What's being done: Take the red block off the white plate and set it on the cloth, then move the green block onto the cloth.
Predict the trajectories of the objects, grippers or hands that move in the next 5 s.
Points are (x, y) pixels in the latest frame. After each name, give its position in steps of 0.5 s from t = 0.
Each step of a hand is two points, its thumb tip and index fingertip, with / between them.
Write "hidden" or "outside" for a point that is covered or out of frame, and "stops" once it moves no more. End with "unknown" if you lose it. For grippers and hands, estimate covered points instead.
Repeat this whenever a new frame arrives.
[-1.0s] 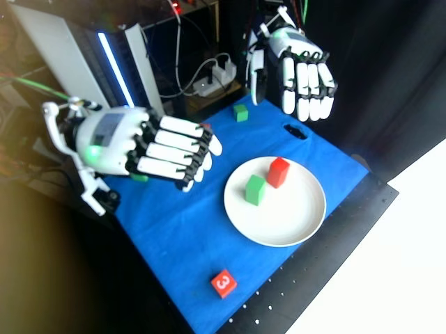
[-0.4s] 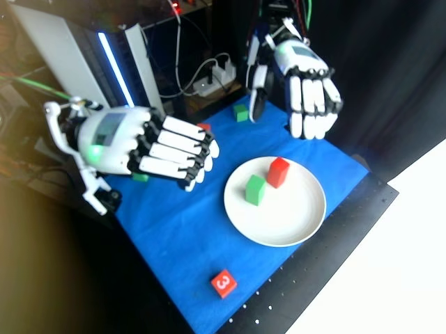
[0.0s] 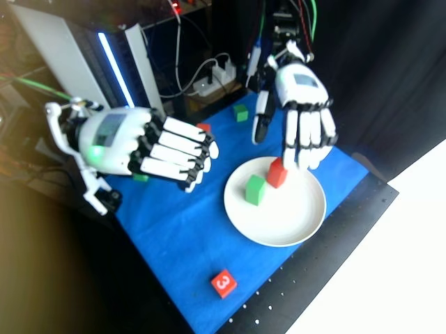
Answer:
red rectangular block: (278, 172) (278, 172) (278, 171) (281, 166) (278, 140) (271, 117) (262, 113) (258, 118) (251, 126) (243, 135) (243, 135)
left robot hand: (186, 147)/(215, 157) (185, 147)/(213, 157) (185, 147)/(213, 157) (185, 147)/(213, 157) (186, 147)/(213, 157) (185, 148)/(212, 158) (185, 148)/(212, 159) (185, 148)/(213, 158) (185, 148)/(213, 158) (185, 148)/(213, 159) (191, 164)/(222, 180)
right robot hand: (256, 142)/(289, 168) (256, 157)/(286, 187) (267, 162)/(285, 184) (276, 157)/(285, 176) (274, 130)/(279, 150) (266, 106)/(269, 124) (258, 101)/(261, 119) (253, 106)/(257, 125) (248, 110)/(259, 129) (240, 113)/(264, 132) (258, 95)/(295, 109)

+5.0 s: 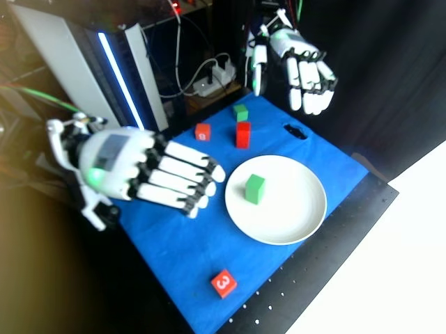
green rectangular block: (255, 189) (255, 189) hidden hidden hidden hidden hidden hidden hidden hidden (179, 207)
left robot hand: (191, 164)/(222, 180) (224, 177)/(261, 194) (240, 177)/(273, 191) (247, 178)/(277, 192) (248, 182)/(271, 191) (246, 180)/(265, 185) (235, 162)/(257, 166) (201, 160)/(220, 163) (183, 167)/(201, 171) (180, 166)/(208, 174) (172, 155)/(203, 169)
right robot hand: (258, 95)/(295, 109) (270, 99)/(304, 107) (272, 98)/(302, 107) (270, 96)/(302, 109) (270, 95)/(302, 110) (272, 95)/(303, 110) (271, 95)/(302, 110) (269, 94)/(299, 108) (268, 93)/(297, 108) stops

